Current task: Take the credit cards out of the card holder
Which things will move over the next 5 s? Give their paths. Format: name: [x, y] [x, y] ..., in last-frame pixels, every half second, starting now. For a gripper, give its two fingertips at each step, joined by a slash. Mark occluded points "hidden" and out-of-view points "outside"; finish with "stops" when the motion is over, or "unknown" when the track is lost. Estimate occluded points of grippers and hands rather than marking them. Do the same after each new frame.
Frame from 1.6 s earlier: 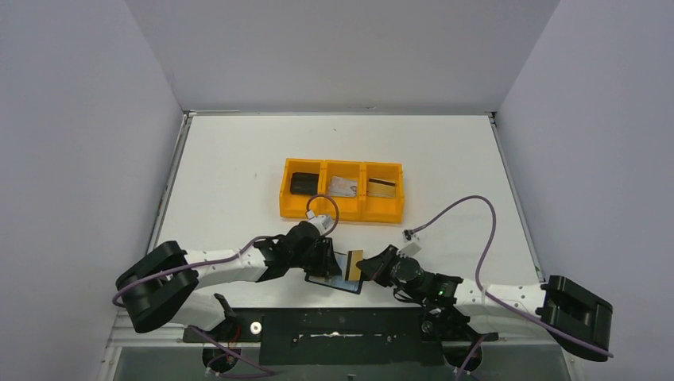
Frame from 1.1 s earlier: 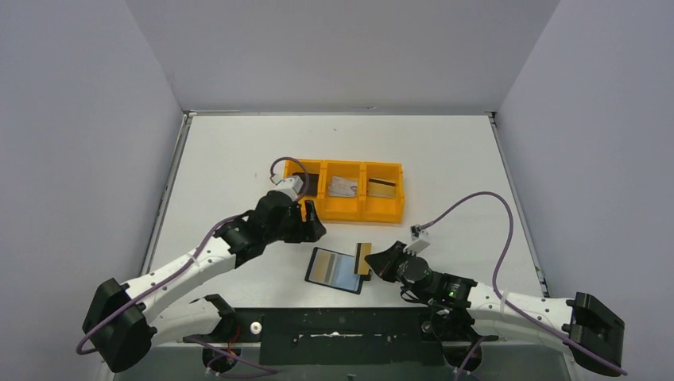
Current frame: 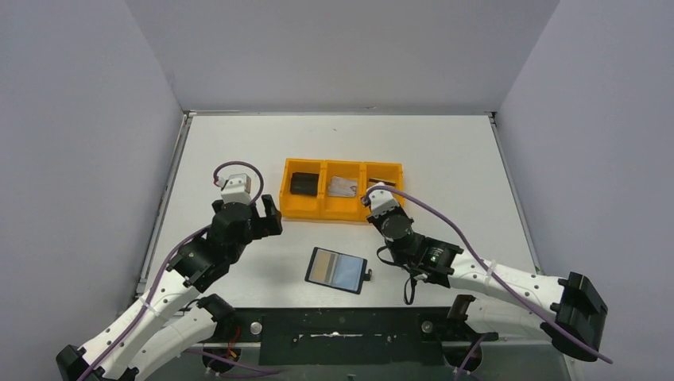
robot's right gripper: [386, 202]/[386, 202] [390, 184]/[390, 184] [381, 195]/[381, 195] [381, 193]/[381, 193] [383, 186]/[383, 185] [381, 179]/[381, 178] [381, 184]/[381, 181] [381, 179]/[386, 167] [378, 183]/[389, 183] [374, 205]/[389, 207] [331, 240]/[349, 241]

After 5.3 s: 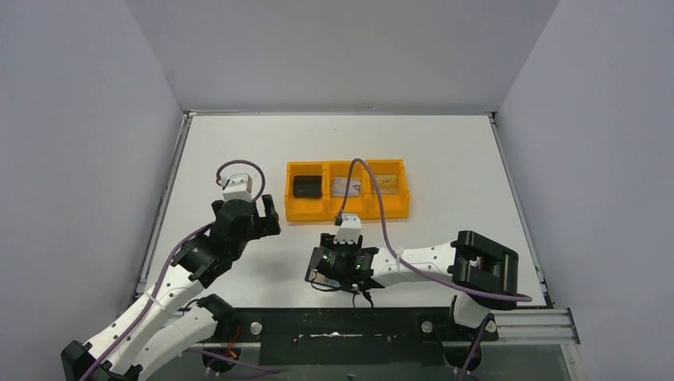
robot's left gripper: [247, 217]/[276, 215] [246, 217]/[276, 214] [246, 217]/[276, 214] [247, 218]/[277, 215] [248, 218]/[277, 216] [247, 218]/[277, 215] [247, 218]/[277, 216] [248, 219]/[277, 216] [272, 230]/[298, 226] [304, 244]/[320, 241] [320, 256]/[330, 254]
robot's right gripper: [324, 254]/[340, 255] [321, 259]/[335, 260] [329, 260]/[332, 260] [332, 255]/[332, 255] [330, 251]/[337, 250] [318, 261]/[332, 261] [326, 260]/[328, 260] [327, 260]/[327, 260] [329, 260]/[329, 260] [336, 259]/[336, 259] [338, 260]/[338, 260]

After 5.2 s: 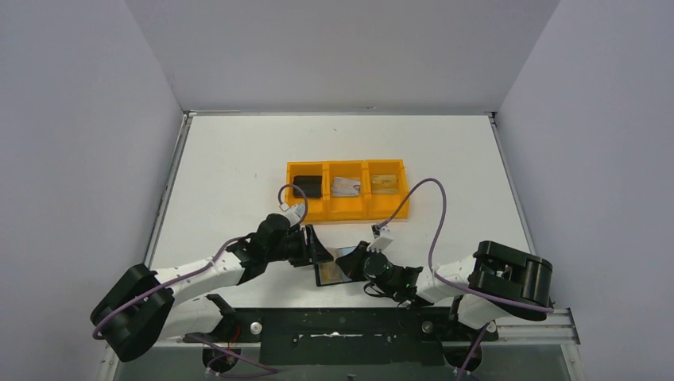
gold credit card: [334, 263] [335, 262] [337, 261] [342, 262] [354, 265] [355, 266] [353, 266] stops
robot's left gripper: [325, 259]/[333, 258] [330, 263]/[333, 262] [338, 265]/[341, 265] [351, 265]/[356, 265] [348, 263]/[356, 262] [334, 254]/[343, 253] [332, 256]/[342, 255] [337, 263]/[345, 262] [343, 264]/[346, 264] [344, 265]/[344, 265] [341, 266]/[341, 266]
robot's right gripper: [338, 260]/[338, 260] [339, 259]/[340, 259] [352, 253]/[358, 256] [370, 250]/[377, 253] [372, 255]/[379, 258] [360, 257]/[367, 259] [360, 263]/[363, 264] stops

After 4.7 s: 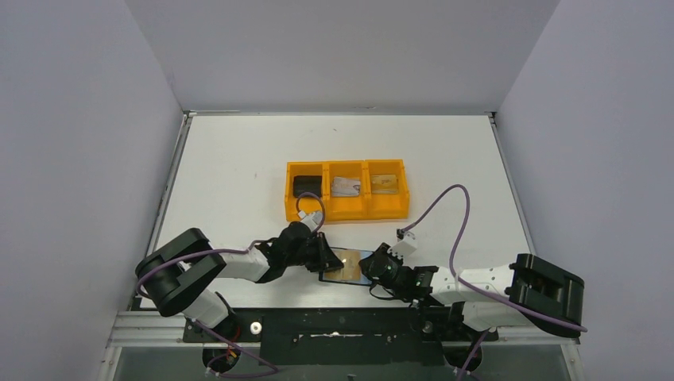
gold credit card: [350, 265] [347, 265] [344, 265] [343, 265] [341, 264] [338, 263] [335, 262] [335, 262] [335, 260] [333, 254] [330, 247]
robot's left gripper: [344, 266]/[344, 266] [340, 266]/[340, 266] [339, 266]/[339, 266] [337, 265]/[341, 265] [340, 263]/[340, 263] [336, 260]/[336, 260] [333, 260]/[333, 260] [332, 260]/[332, 260] [332, 260]/[332, 260] [331, 251]/[331, 251] [327, 246]/[327, 246]
robot's right gripper: [361, 263]/[362, 264] [362, 264]/[365, 265] [353, 261]/[359, 262] [349, 260]/[353, 261] [350, 260]/[353, 261] [369, 263]/[372, 264] [347, 256]/[352, 257] [351, 263]/[356, 264] [361, 262]/[366, 263] [363, 257]/[375, 260] [362, 256]/[380, 261]

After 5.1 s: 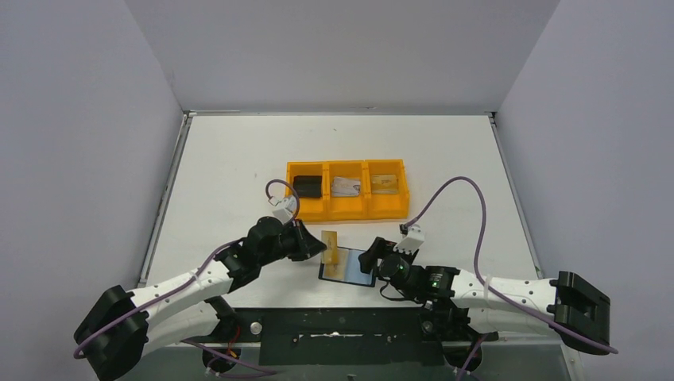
gold credit card: [330, 247] [323, 244] [316, 241] [316, 240] [322, 241] [323, 242] [322, 242] [328, 243] [366, 216] [399, 183] hidden
robot's left gripper: [326, 246]/[326, 246] [317, 237]/[317, 237] [309, 237]/[309, 237] [314, 239]/[314, 239] [317, 240]/[317, 240] [318, 242]/[318, 242] [318, 242]/[318, 242] [309, 236]/[318, 237] [275, 209]/[299, 211] [252, 215]/[280, 213] [248, 213]/[277, 212]
robot's right gripper: [360, 257]/[381, 262] [349, 248]/[372, 251] [349, 247]/[368, 250] [338, 242]/[350, 243] [328, 246]/[336, 245] [327, 241]/[330, 240] [328, 240]/[328, 240] [333, 240]/[333, 240] [369, 216]/[369, 216] [403, 181]/[403, 181] [385, 181]/[385, 181]

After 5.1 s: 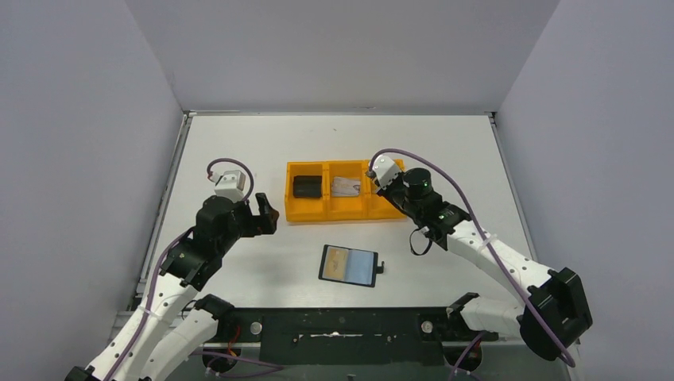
robot's right gripper: [387, 181]/[387, 181] [384, 179]/[384, 179] [385, 185]/[385, 185] [385, 176]/[385, 176] [385, 172]/[385, 172] [384, 177]/[384, 175] [384, 179]/[386, 169] [381, 171]/[393, 158] [361, 222]/[375, 224] [337, 252]/[349, 254] [337, 258]/[347, 259]

